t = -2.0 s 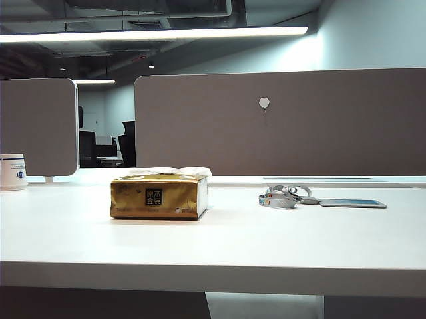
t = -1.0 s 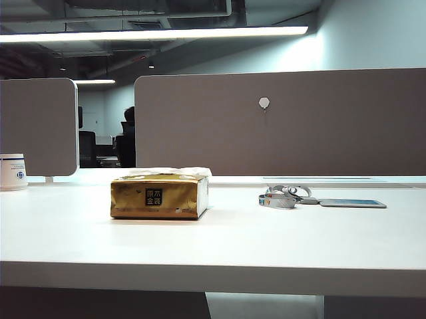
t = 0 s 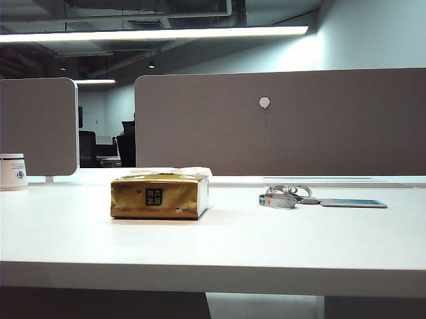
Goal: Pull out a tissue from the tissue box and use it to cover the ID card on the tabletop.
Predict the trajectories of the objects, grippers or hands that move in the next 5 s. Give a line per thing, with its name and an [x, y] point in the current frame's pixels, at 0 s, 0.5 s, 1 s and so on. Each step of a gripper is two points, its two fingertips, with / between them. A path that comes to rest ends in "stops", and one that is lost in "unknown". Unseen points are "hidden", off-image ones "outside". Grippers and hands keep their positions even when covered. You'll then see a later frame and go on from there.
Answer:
robot's right gripper: outside outside outside [265, 41]/[273, 45] [221, 59]/[234, 64] [177, 99]/[191, 105] [174, 129]/[190, 136] [180, 152]/[199, 158] [184, 160]/[205, 164] [186, 166]/[207, 168] [187, 172]/[207, 174]

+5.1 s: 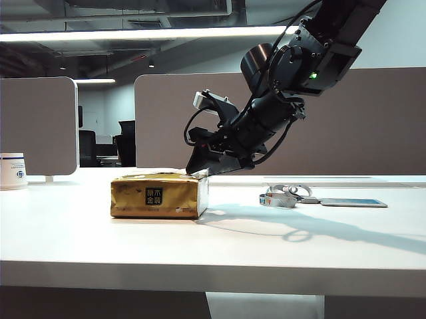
white tissue: [169, 174] [168, 172] [168, 166] [169, 148] [177, 136] [183, 120] [183, 96] [243, 99] [294, 114] [323, 133] [333, 151]
gold tissue box: [159, 196] [159, 196] [163, 195] [179, 192] [190, 192] [199, 193] stops
robot's right gripper: [188, 172]/[206, 174] [195, 172]/[199, 172] [195, 168]/[196, 168] [192, 125]/[192, 125] [192, 97]/[192, 97] [193, 70]/[194, 71] [198, 49]/[198, 50] [243, 47]/[243, 47] [308, 64]/[309, 64] [324, 88]/[324, 88] [332, 101]/[332, 101]

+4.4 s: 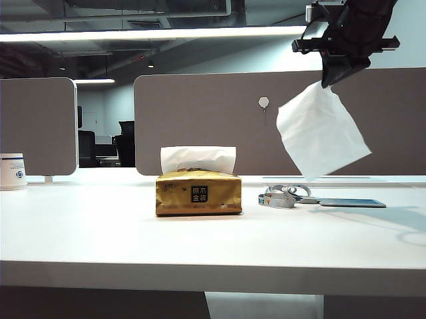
white tissue: [322, 130] [332, 148] [342, 166] [351, 176] [364, 184] [363, 189] [362, 186] [363, 190] [360, 202] stops
robot's right gripper: [323, 86]/[323, 86] [331, 100]/[331, 100] [342, 107]/[342, 107] [354, 134]/[354, 134] [372, 132]/[372, 132] [366, 163]/[367, 163] [369, 157]/[369, 157] [365, 158]/[387, 156] [376, 155]/[410, 152] [370, 106]/[403, 104] [384, 56]/[419, 57]

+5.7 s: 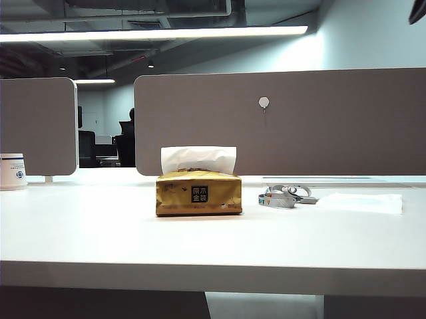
robot's right gripper: [409, 21]/outside outside outside outside outside outside outside outside outside outside outside

